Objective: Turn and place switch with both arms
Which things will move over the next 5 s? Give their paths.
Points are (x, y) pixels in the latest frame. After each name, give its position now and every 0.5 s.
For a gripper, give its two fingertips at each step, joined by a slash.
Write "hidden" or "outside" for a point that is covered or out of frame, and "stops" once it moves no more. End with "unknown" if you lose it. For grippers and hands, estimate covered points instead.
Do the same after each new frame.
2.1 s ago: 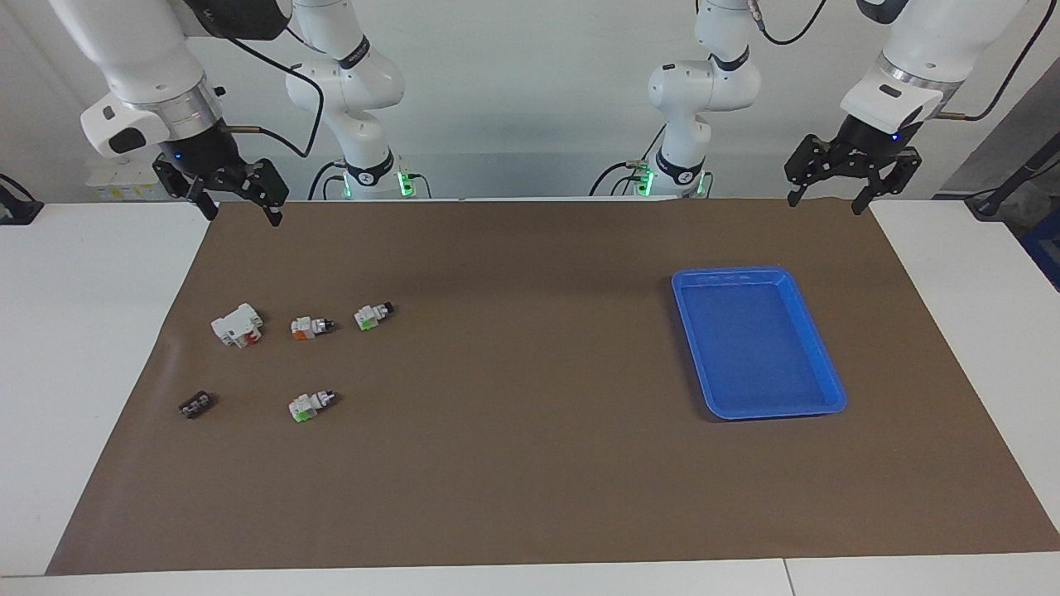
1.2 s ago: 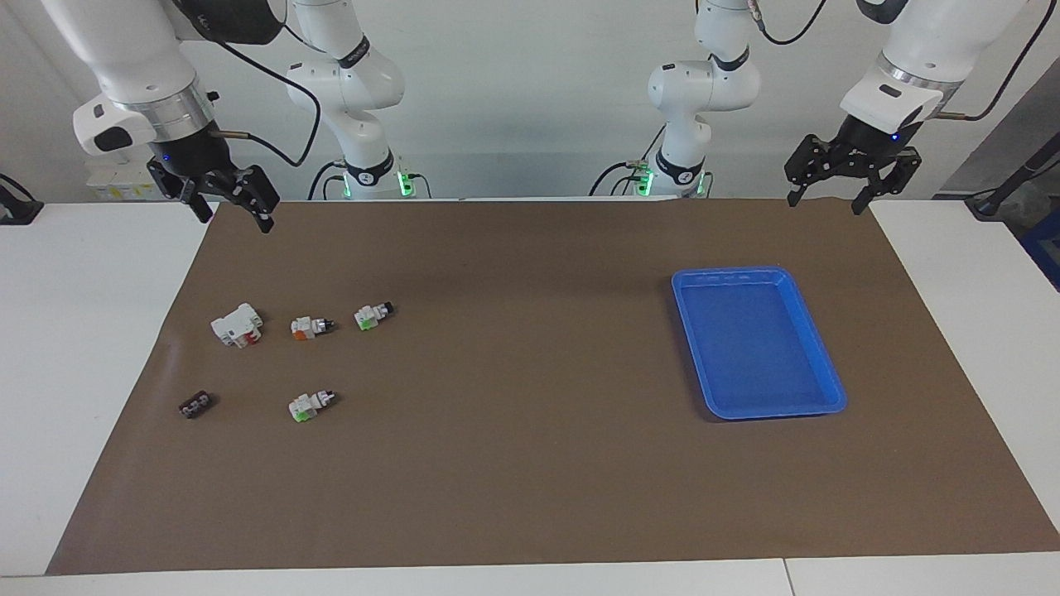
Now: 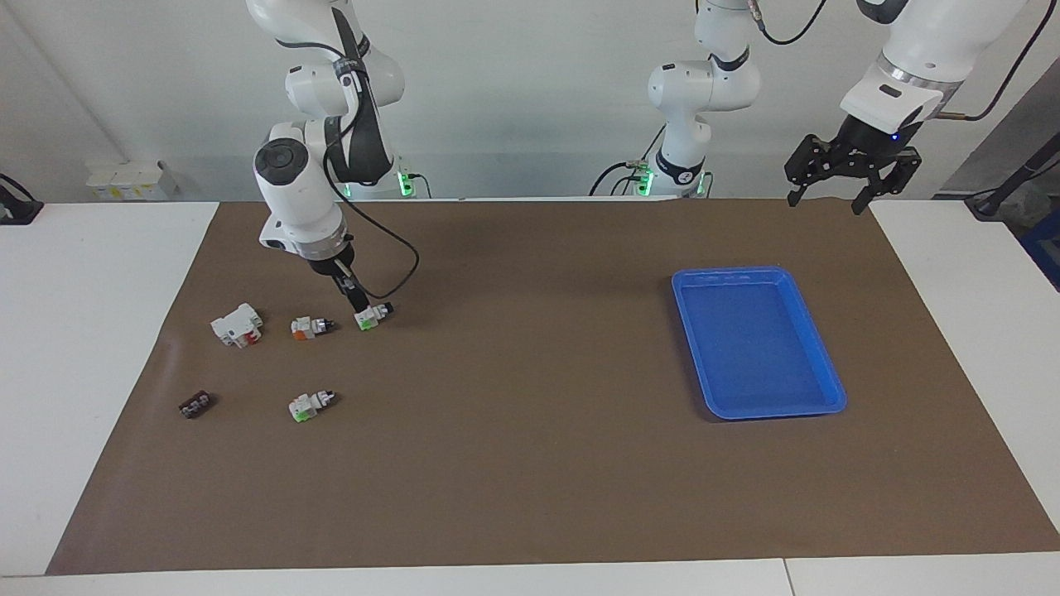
white and green switch with black knob: (373, 315) (373, 315) (373, 315) (373, 311) (392, 295) (421, 270) (490, 229) (546, 220) (586, 216) stops
robot's left gripper: (795, 202)/(855, 209) (794, 203)/(854, 209) (798, 203)/(858, 209) (798, 202)/(857, 208) (795, 205)/(854, 212) (778, 207)/(837, 215) (737, 207)/(786, 225) (650, 195)/(684, 208) (620, 197)/(644, 200) (606, 199)/(623, 201) (594, 198)/(607, 200)
robot's right gripper: (341, 278)/(362, 309) (352, 292)/(368, 322) (357, 301)/(370, 331) (365, 313)/(370, 325) (380, 303)/(383, 315) (415, 274)/(417, 288) (483, 232)/(485, 247) (541, 229)/(541, 244) (580, 226)/(581, 240) stops

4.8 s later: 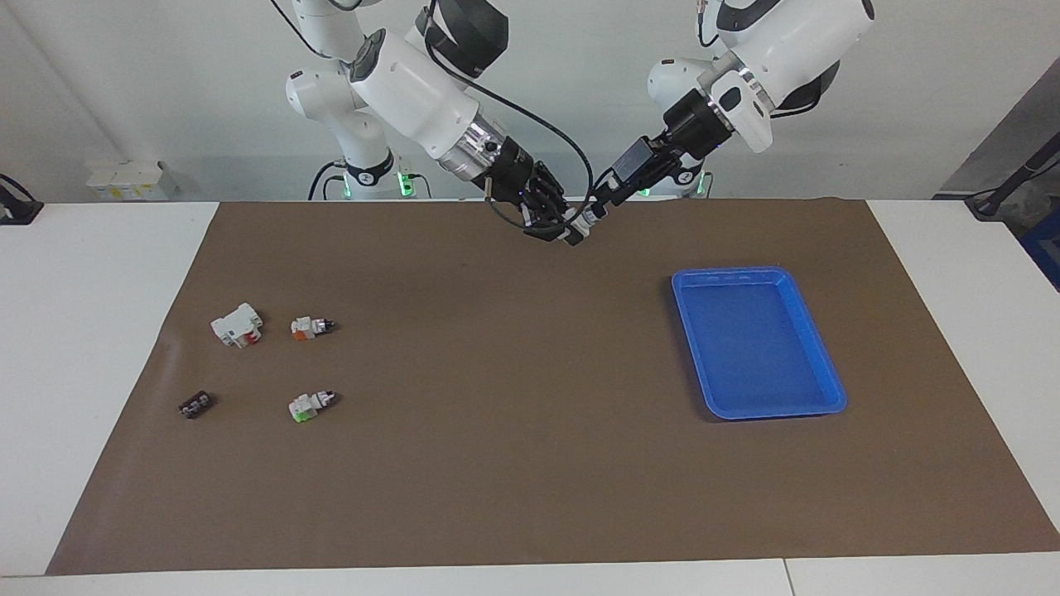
white and green switch with black knob: (585, 219) (585, 219) (585, 219) (585, 219) (585, 219) (585, 219) (585, 218) (590, 215) (599, 209) (610, 214) (647, 243)
robot's left gripper: (599, 199)/(612, 201) (590, 201)/(602, 203) (595, 205)/(605, 209) (594, 206)/(602, 209) (595, 207)/(599, 208) (597, 206)/(602, 210) (600, 206)/(604, 212) (607, 203)/(610, 209) (619, 194)/(622, 199) (631, 196)/(634, 201) (670, 229)/(673, 234)
robot's right gripper: (578, 227)/(579, 241) (578, 227)/(579, 241) (578, 227)/(579, 241) (578, 227)/(579, 241) (578, 228)/(578, 242) (579, 228)/(579, 242) (579, 227)/(580, 241) (585, 222)/(586, 236) (584, 217)/(585, 239) (554, 211)/(559, 247) (482, 235)/(515, 251)

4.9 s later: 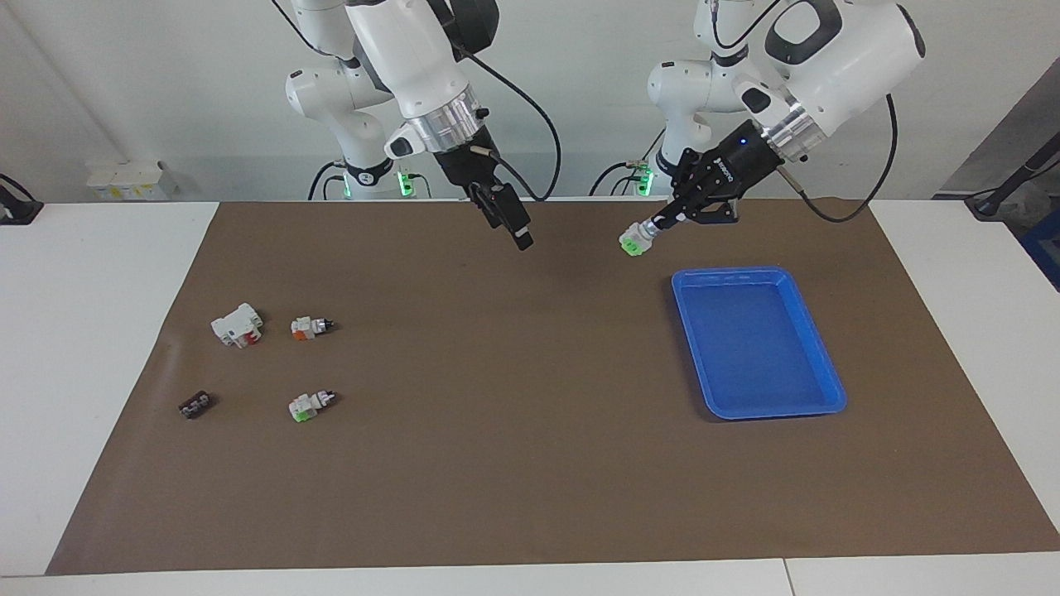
white and green switch with black knob: (639, 237) (679, 269) (710, 294) (732, 303) (747, 308) (739, 313) stops
robot's left gripper: (662, 221)/(665, 226) (705, 257)/(707, 262) (729, 284)/(732, 289) (752, 294)/(754, 298) (761, 296)/(763, 300) (742, 281)/(768, 312) (733, 281)/(771, 310) (728, 285)/(776, 306) (741, 263)/(796, 275) (785, 240)/(846, 247) (788, 228)/(848, 234)
robot's right gripper: (498, 228)/(525, 247) (390, 239)/(435, 247) (257, 237)/(308, 250) (226, 225)/(282, 238) (239, 212)/(295, 225) (243, 212)/(298, 224) (243, 212)/(298, 224) (237, 214)/(292, 226) (226, 214)/(280, 227) stops

